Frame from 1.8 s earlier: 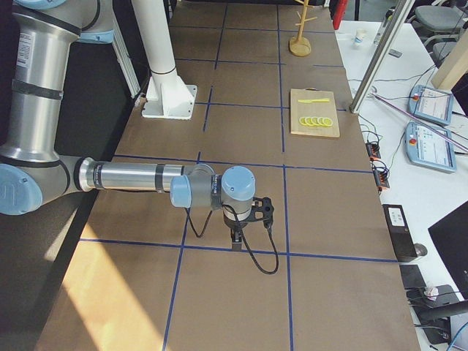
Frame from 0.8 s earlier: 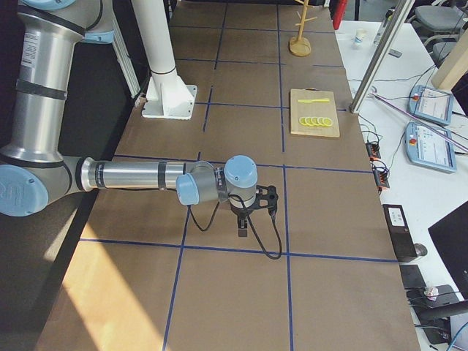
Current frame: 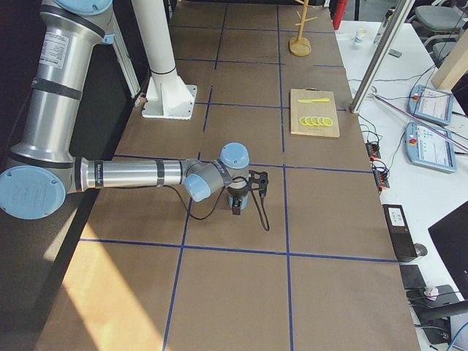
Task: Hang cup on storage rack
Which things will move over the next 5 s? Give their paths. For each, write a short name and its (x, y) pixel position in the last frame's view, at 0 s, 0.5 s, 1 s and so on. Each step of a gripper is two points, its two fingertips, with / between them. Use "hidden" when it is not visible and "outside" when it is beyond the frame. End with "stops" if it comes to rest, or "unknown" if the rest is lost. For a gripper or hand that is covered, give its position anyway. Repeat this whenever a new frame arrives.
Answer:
teal cup with yellow interior: (238, 198) (238, 198) (238, 198) (237, 196) (237, 193) (242, 174) (248, 141) (252, 112) (250, 106) (249, 99) (249, 98)
robot's right gripper: (241, 191)/(238, 212) (235, 194)/(232, 214) (235, 192)/(230, 210) (233, 197)/(229, 209) (233, 200)/(232, 201) (236, 184)/(235, 185) (250, 142)/(250, 142) (249, 108)/(249, 109) (248, 101)/(248, 101) (247, 100)/(246, 103) (256, 85)/(252, 96)

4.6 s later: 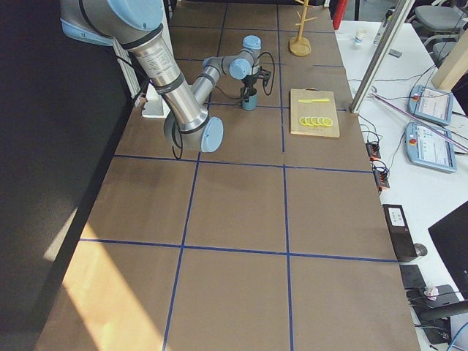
robot's left gripper: outside/(252, 4) outside/(253, 4) outside/(254, 5) outside/(265, 3) (274, 0)/(268, 6) (275, 27)/(265, 30) (270, 54)/(258, 58) (251, 79)/(238, 84) (244, 89)/(230, 95) (244, 95)/(230, 100) (246, 96)/(233, 102)
robot's right gripper: (248, 98)/(246, 102) (260, 84)/(255, 95) (278, 94)/(276, 107) (288, 132)/(290, 148) (263, 184)/(268, 205) (233, 217)/(235, 241) (230, 220)/(232, 244) stops

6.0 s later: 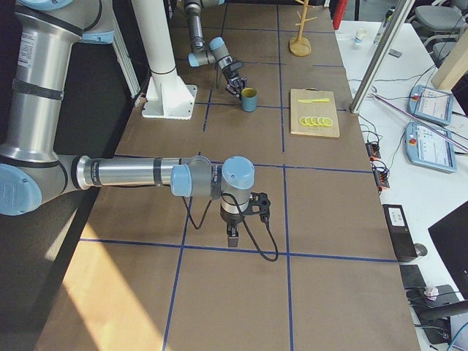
teal cup with yellow interior: (249, 99) (255, 92) (267, 77) (293, 50) (311, 28) (316, 19) (320, 9) (318, 9) (314, 10) stops
robot's left gripper: (244, 101)/(241, 103) (247, 96)/(245, 97) (256, 85)/(255, 84) (279, 63)/(280, 60) (307, 27)/(309, 23) (316, 9)/(318, 6) (316, 11)/(318, 7) (311, 13)/(313, 10) (307, 14)/(308, 10) stops

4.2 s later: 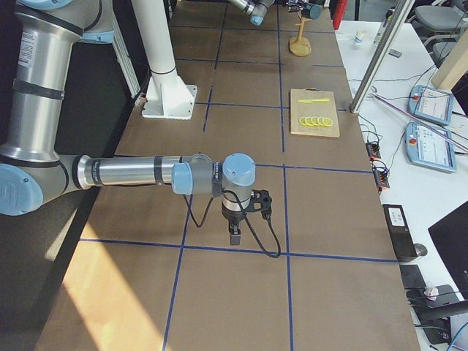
robot's left gripper: (305, 14)/(307, 11) (304, 15)/(306, 12) (303, 16)/(306, 11) (298, 19)/(306, 4) (291, 14)/outside (280, 15)/(285, 1) (272, 23)/(270, 18) (274, 20)/(268, 24) (282, 3)/(274, 12) outside outside

